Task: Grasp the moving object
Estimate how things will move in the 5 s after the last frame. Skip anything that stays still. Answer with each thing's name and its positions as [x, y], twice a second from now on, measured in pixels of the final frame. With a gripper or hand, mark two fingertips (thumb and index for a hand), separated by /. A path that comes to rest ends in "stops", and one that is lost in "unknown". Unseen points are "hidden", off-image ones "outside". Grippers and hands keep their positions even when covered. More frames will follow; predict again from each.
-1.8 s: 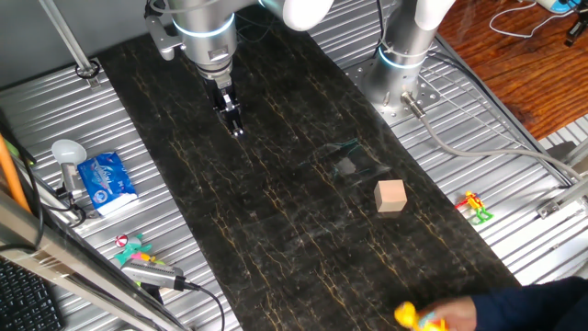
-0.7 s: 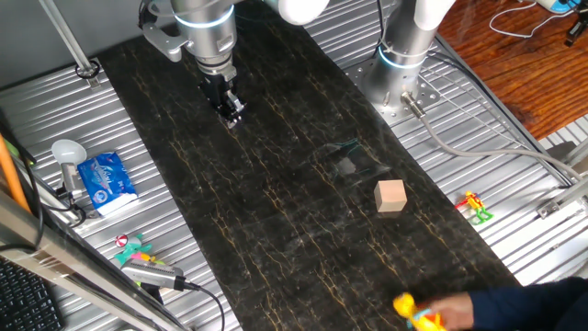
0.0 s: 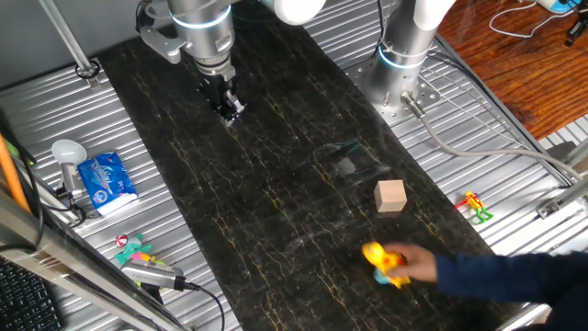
yellow toy turtle: [386, 264] [350, 226] [306, 194] [303, 195] hidden hidden hidden hidden [410, 329] [414, 329] [416, 329]
human hand: [387, 273]/[382, 248] [353, 236]/[347, 211] [304, 207]/[306, 181] [302, 209]/[303, 182] outside outside [421, 329]/[413, 328] [423, 329]/[414, 328] [419, 329]/[413, 325] [407, 329]/[411, 316] [406, 327]/[413, 314]

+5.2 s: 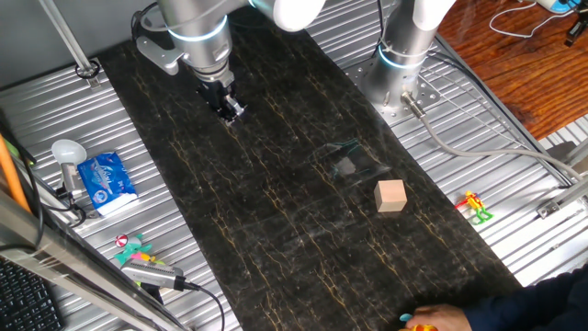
yellow toy turtle: [416, 329] [416, 329] [414, 329] [416, 329] [416, 329] [416, 329] [416, 328] [416, 327] [415, 327] [401, 309] [342, 237]
human hand: [406, 326]/[413, 313] [406, 325]/[413, 311] [404, 324]/[412, 309] [405, 325]/[413, 310] [405, 325]/[413, 310] [406, 323]/[413, 309] [406, 322]/[413, 307] [406, 320]/[413, 306] [405, 320]/[413, 306] [392, 303]/[400, 288] [341, 246]/[344, 222]

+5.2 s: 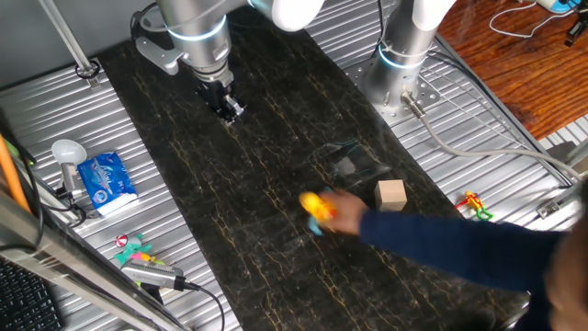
yellow toy turtle: [319, 209] [312, 202] [305, 195] [301, 190] [299, 190] [296, 190] [297, 187] [296, 186] [293, 186] stops
human hand: [321, 223]/[322, 195] [363, 264]/[363, 245] [405, 305]/[404, 295] [430, 329]/[428, 325] outside [440, 301]/[437, 286] [453, 322]/[451, 314] [458, 329]/[457, 325] [459, 329]/[457, 326] [460, 329]/[458, 326] outside
gripper: [227, 123]/[227, 123] [227, 123]/[227, 123] [228, 123]/[228, 123] [232, 125]/[224, 121] [235, 129]/[222, 124] [231, 128]/[216, 126] [232, 127]/[214, 126] [262, 140]/[239, 139] [266, 144]/[243, 143] [267, 142]/[243, 143] [281, 148]/[249, 148]

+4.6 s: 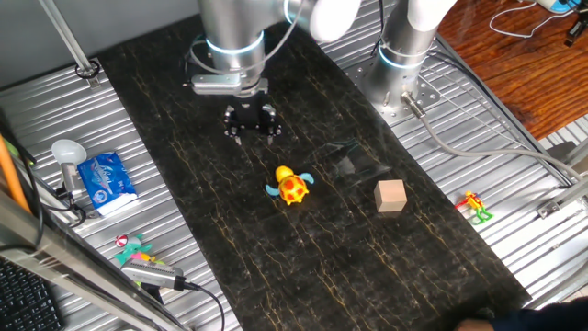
yellow toy turtle: [290, 186] [292, 183] [290, 183] [288, 182] [288, 182] [288, 182] [287, 182] [287, 181] [284, 170] [282, 160] [283, 156]
human hand: [460, 329]/[458, 326] outside outside outside outside outside outside outside outside [441, 291]/[428, 300] [406, 216]/[372, 231]
gripper: [267, 142]/[243, 143] [281, 148]/[249, 148] [312, 172]/[280, 170] [309, 179]/[278, 177] [301, 182]/[271, 181] [303, 183]/[273, 183] [301, 186]/[275, 184] [299, 185]/[276, 184] [294, 173]/[270, 172] [292, 165]/[268, 161] [295, 159]/[270, 152]

